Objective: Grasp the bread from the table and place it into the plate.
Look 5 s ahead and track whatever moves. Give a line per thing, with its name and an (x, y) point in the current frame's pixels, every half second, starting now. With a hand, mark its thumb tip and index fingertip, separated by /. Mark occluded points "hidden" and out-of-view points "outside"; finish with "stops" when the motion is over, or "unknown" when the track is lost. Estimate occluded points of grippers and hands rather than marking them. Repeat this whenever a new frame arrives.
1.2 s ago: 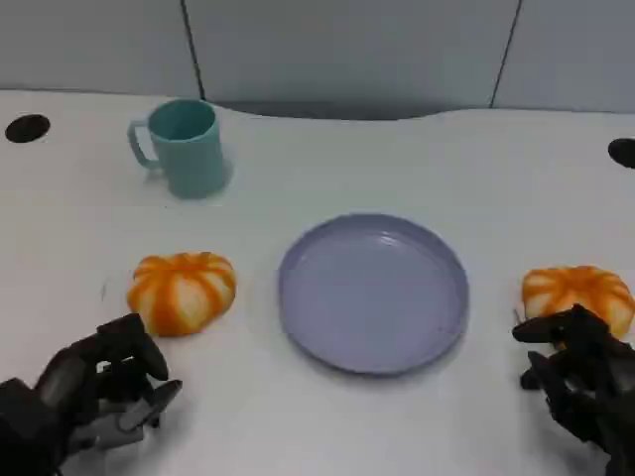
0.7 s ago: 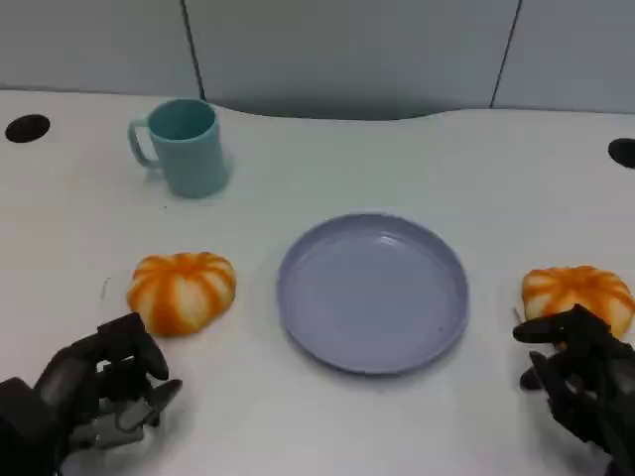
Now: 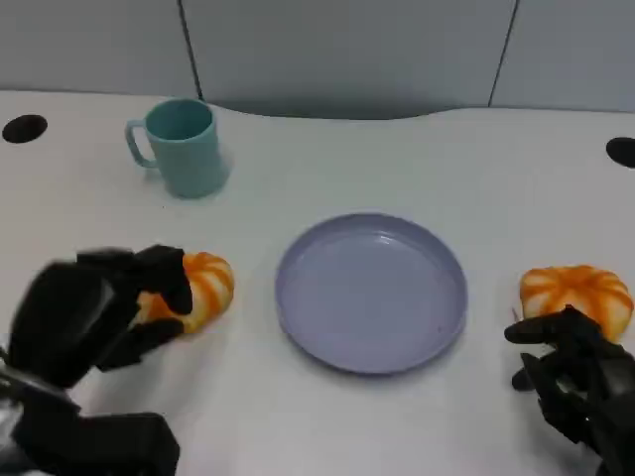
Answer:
orange striped bread roll: (183, 293) (183, 293) (183, 293) (186, 292) (192, 292) (204, 278) (243, 208) (336, 218) (371, 265) (364, 291) (354, 302)
left robot hand: (180, 326)/(185, 309) (153, 298)/(197, 236) (162, 296)/(211, 226) (168, 299)/(214, 236) (171, 303)/(212, 250) (179, 296)/(217, 249) (211, 241)/(252, 183) (303, 257)/(348, 198) (336, 300)/(386, 248) (327, 310)/(397, 249) (306, 236)/(385, 150)
right robot hand: (516, 383)/(508, 334) (510, 378)/(503, 329) (510, 383)/(503, 333) (511, 385)/(504, 336) (512, 385)/(506, 337) (512, 384)/(506, 337) (508, 383)/(503, 335) (505, 385)/(498, 336) (502, 386)/(495, 337) stops

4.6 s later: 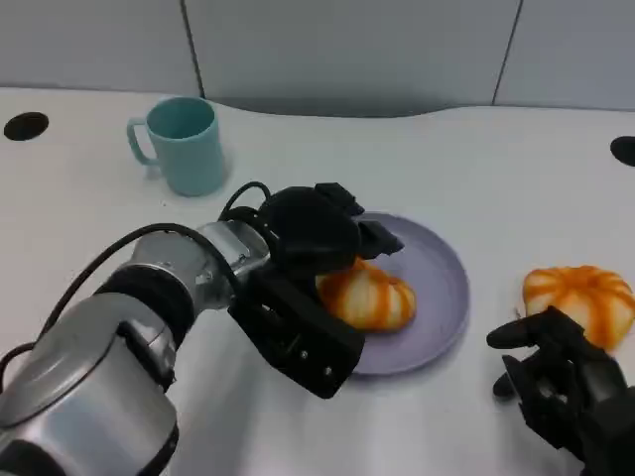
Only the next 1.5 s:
orange striped bread roll: (363, 295) (352, 304) stops
left robot hand: (325, 309)/(400, 246) (302, 217)/(381, 126) (233, 308)/(265, 250) (178, 381)/(173, 349)

